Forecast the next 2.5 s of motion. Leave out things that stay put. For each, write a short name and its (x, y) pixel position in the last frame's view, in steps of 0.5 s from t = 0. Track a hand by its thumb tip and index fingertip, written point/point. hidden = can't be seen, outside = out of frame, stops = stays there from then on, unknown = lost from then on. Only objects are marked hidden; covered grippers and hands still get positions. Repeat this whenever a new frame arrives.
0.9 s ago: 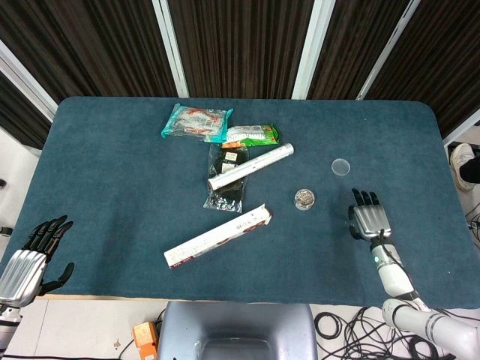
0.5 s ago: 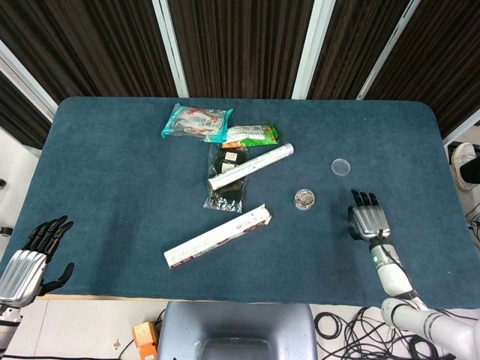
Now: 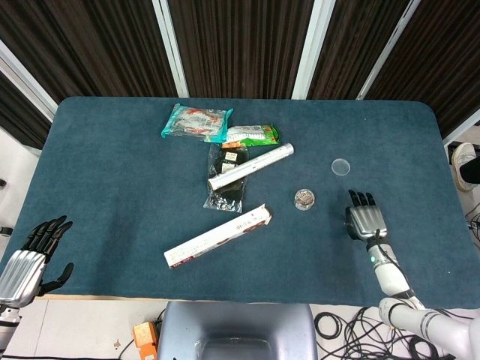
right robot hand: (348, 209)/(350, 191) (346, 207)/(348, 189) (329, 187)/(331, 169) (312, 182)/(315, 164) (311, 180)/(314, 163) (379, 232)/(383, 202)

